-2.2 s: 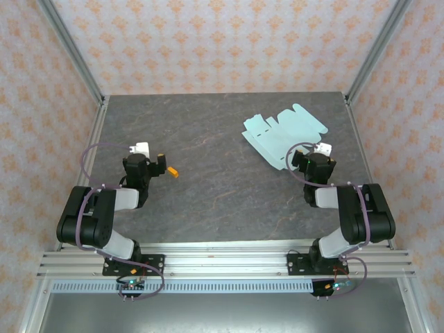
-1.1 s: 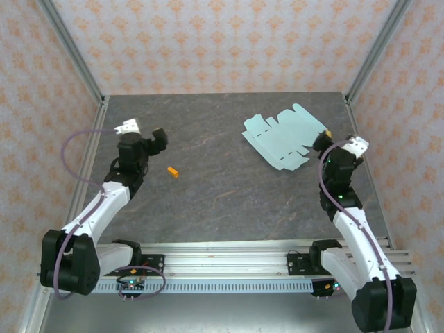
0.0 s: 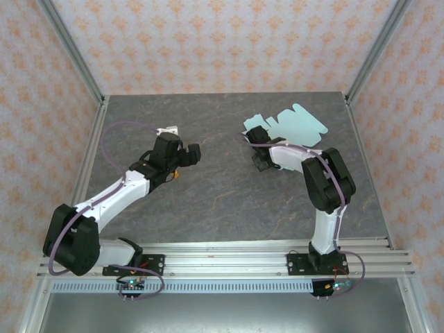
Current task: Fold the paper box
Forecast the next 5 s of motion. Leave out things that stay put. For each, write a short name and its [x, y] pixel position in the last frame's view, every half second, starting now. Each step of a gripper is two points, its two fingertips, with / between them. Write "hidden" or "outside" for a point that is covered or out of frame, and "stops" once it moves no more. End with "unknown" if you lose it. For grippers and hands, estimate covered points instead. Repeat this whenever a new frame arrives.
light blue paper box: [284, 137] [284, 134] [280, 132] [264, 130] [249, 128] [239, 128] [234, 129] [231, 132] [229, 136] [223, 128] [217, 119]
robot's left gripper: [172, 151]/[195, 148] [172, 151]/[195, 148] [188, 154]/[207, 150] [206, 150]/[225, 155] [186, 130]/[207, 133] [152, 119]/[174, 118] [194, 122]/[207, 144] [213, 128]/[214, 141] [215, 135]/[215, 135] [206, 121]/[206, 121] [207, 121]/[207, 121]
robot's right gripper: [264, 163]/[274, 157] [271, 158]/[272, 158] [259, 147]/[259, 147] [251, 130]/[251, 130] [247, 124]/[247, 124] [252, 140]/[252, 140] [255, 137]/[255, 137] [255, 141]/[255, 141] [252, 141]/[256, 129] [249, 97]/[268, 97] [226, 100]/[239, 111]

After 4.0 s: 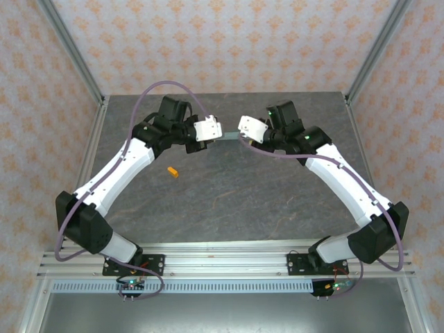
light blue paper box: [229, 136] [223, 128] [217, 119] [212, 111] [217, 110] [222, 109] [225, 112] [224, 129] [223, 147] stops
robot's left gripper: [215, 135]/[215, 135] [206, 121]/[207, 121] [207, 121]/[207, 121] [209, 124]/[209, 124] [214, 127]/[214, 127] [219, 129]/[219, 129] [215, 125]/[228, 138] [184, 102]/[202, 117] [202, 108]/[210, 125] [211, 126]/[211, 126] [207, 127]/[207, 128]
robot's right gripper: [252, 141]/[256, 129] [250, 97]/[269, 97] [226, 100]/[240, 111] [232, 96]/[243, 106] [229, 94]/[238, 101] [237, 99]/[237, 99] [253, 95]/[253, 95] [247, 114]/[247, 114] [242, 126]/[242, 126] [243, 130]/[244, 128] [250, 139]/[256, 129]

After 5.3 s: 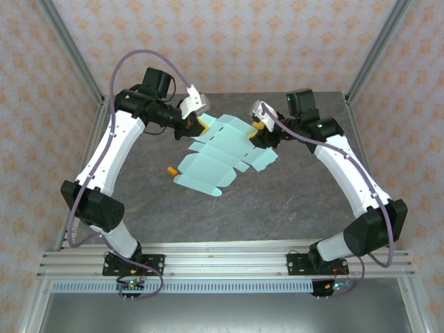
light blue paper box: [223, 151] [223, 151] [223, 151] [223, 151] [223, 149] [232, 141] [230, 142] [231, 142] [232, 161] [234, 168] [235, 174]
robot's left gripper: [207, 128]/[208, 129] [207, 129]/[208, 129] [208, 129]/[208, 129] [208, 128]/[208, 128] [207, 119]/[211, 125] [198, 117]/[206, 128] [185, 129]/[196, 143] [197, 140]/[199, 142] [202, 161]/[204, 162] [199, 170]/[203, 170] [189, 170]/[198, 171]
robot's right gripper: [249, 137]/[253, 127] [245, 134]/[248, 128] [245, 134]/[247, 129] [246, 131]/[247, 129] [244, 126]/[244, 126] [253, 130]/[253, 130] [257, 130]/[257, 130] [259, 130]/[259, 130] [259, 141]/[259, 141] [251, 150]/[251, 150] [250, 155]/[250, 155]

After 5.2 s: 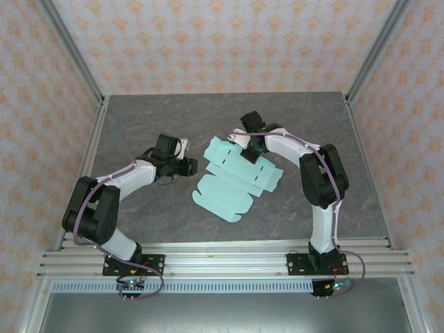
light blue paper box: [236, 177] [236, 173] [237, 173] [235, 167] [235, 168] [234, 167] [234, 169] [233, 168] [229, 167] stops
robot's left gripper: [186, 166]/[196, 167] [186, 164]/[196, 164] [188, 161]/[197, 161] [218, 172]/[223, 172] [230, 167]/[231, 167] [232, 167]/[233, 167] [233, 164]/[233, 164] [232, 164]/[233, 163] [228, 163]/[232, 162] [223, 166]/[229, 164] [223, 171]/[225, 171]
robot's right gripper: [249, 153]/[249, 153] [248, 150]/[248, 150] [249, 149]/[249, 149] [250, 142]/[250, 142] [251, 144]/[251, 144] [249, 144]/[249, 144] [244, 146]/[244, 146] [247, 144]/[247, 144] [243, 141]/[243, 141] stops

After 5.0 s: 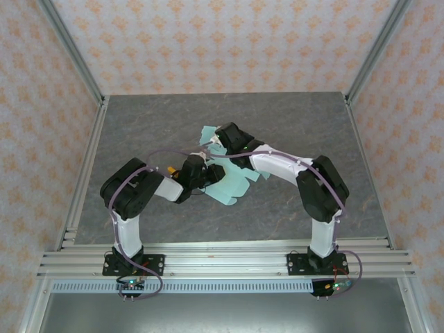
robot's left gripper: [223, 171]/[225, 171] [225, 169]/[226, 169] [216, 169]/[220, 167] [195, 157]/[200, 154] [201, 138]/[208, 136] [211, 131]/[216, 129] [216, 134]/[220, 133] [221, 134]/[225, 132] [211, 135]/[215, 133] [196, 152]/[203, 151] [201, 156]/[208, 156]

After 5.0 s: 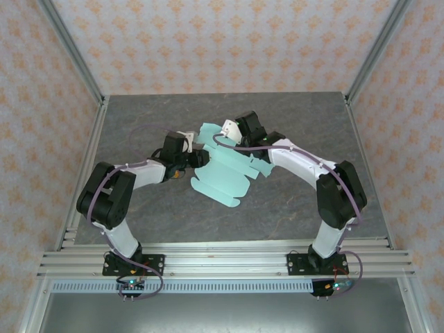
light blue paper box: [228, 164] [230, 162] [232, 162] [234, 164] [235, 164] [236, 164] [237, 163] [239, 161] stops
robot's left gripper: [200, 156]/[208, 156] [209, 150]/[214, 150] [216, 153]/[222, 154] [217, 154]/[224, 155] [198, 152]/[207, 153] [177, 148]/[187, 146] [179, 138]/[188, 136] [192, 145]/[199, 144] [203, 149]/[209, 150] [208, 151]/[214, 152] [212, 151]/[217, 153]

